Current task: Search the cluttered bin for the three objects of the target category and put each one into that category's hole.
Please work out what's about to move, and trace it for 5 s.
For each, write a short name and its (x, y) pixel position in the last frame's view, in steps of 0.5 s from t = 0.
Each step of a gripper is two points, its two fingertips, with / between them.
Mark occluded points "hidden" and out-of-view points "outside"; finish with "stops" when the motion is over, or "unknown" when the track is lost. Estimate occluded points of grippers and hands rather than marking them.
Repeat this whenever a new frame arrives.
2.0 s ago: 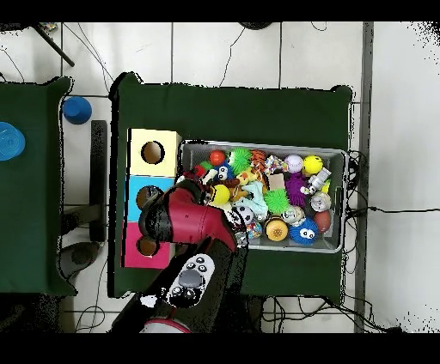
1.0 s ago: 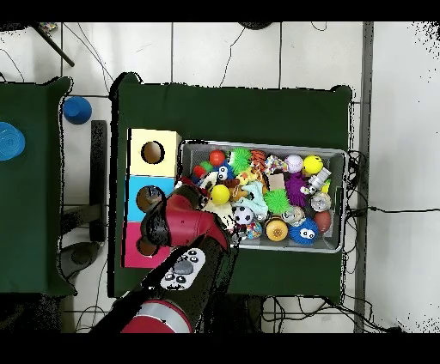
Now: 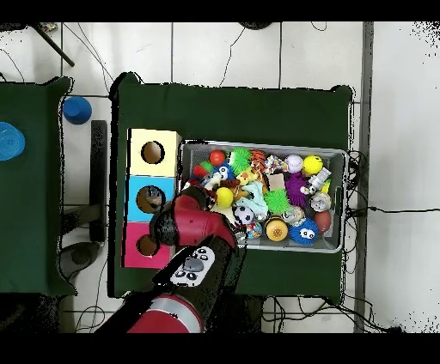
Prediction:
cream cloth: (219, 215) (220, 215) (220, 216) hidden hidden hidden (232, 216) (240, 217) (254, 225) (254, 228) (251, 230)
plain yellow ball: (223, 198) (224, 198) (224, 198) (227, 199) (234, 202) hidden hidden hidden hidden hidden hidden
gripper: (208, 178)/(219, 185) (216, 180)/(222, 183) (217, 181)/(219, 182) (220, 181)/(221, 182) (231, 184)/(233, 186) (237, 185)/(239, 186) (241, 187)/(243, 189) (257, 191)/(258, 192) (282, 203)/(283, 203) (271, 202)/(273, 203) (247, 204)/(258, 204)

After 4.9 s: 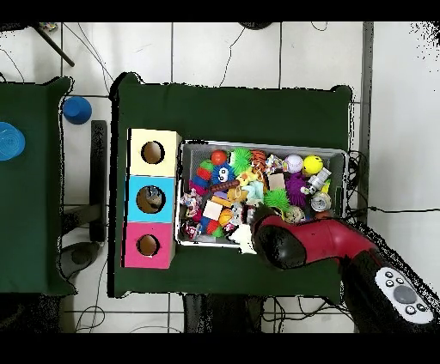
gripper: (251, 203)/(258, 203) (241, 205)/(254, 205) (241, 205)/(254, 205) (236, 204)/(248, 204) (228, 204)/(241, 203) (222, 204)/(235, 204) (210, 208)/(223, 207) (203, 211)/(215, 210) (207, 213)/(220, 212) (215, 213)/(227, 213) (213, 215)/(224, 215)

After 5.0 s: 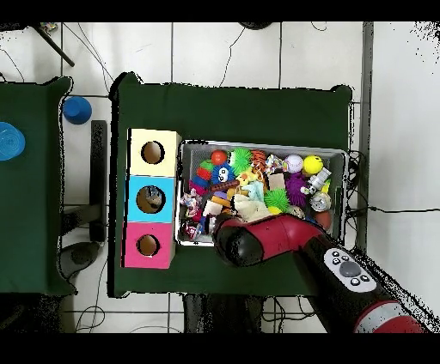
gripper: (213, 216)/(222, 215) (210, 217)/(211, 217) (213, 216)/(215, 216) (223, 217)/(225, 217) (218, 210)/(220, 210) (203, 207)/(204, 207) (199, 206)/(201, 206) (202, 205)/(204, 205) (196, 207)/(198, 207) (193, 208)/(195, 208) (190, 202)/(192, 203)

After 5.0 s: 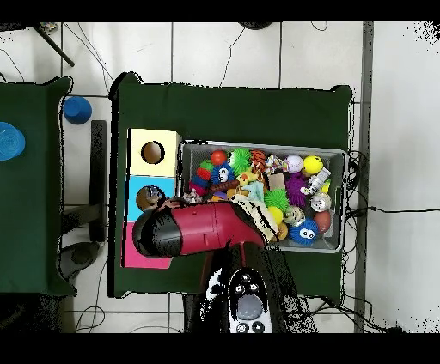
gripper: (191, 204)/(193, 204) (186, 199)/(188, 200) (181, 198)/(182, 198) (171, 196)/(173, 196) (166, 198)/(168, 198) (164, 194)/(166, 195) (163, 191)/(164, 191) (160, 186)/(162, 187) (160, 185)/(162, 185) (155, 180)/(168, 185) (156, 175)/(169, 180)

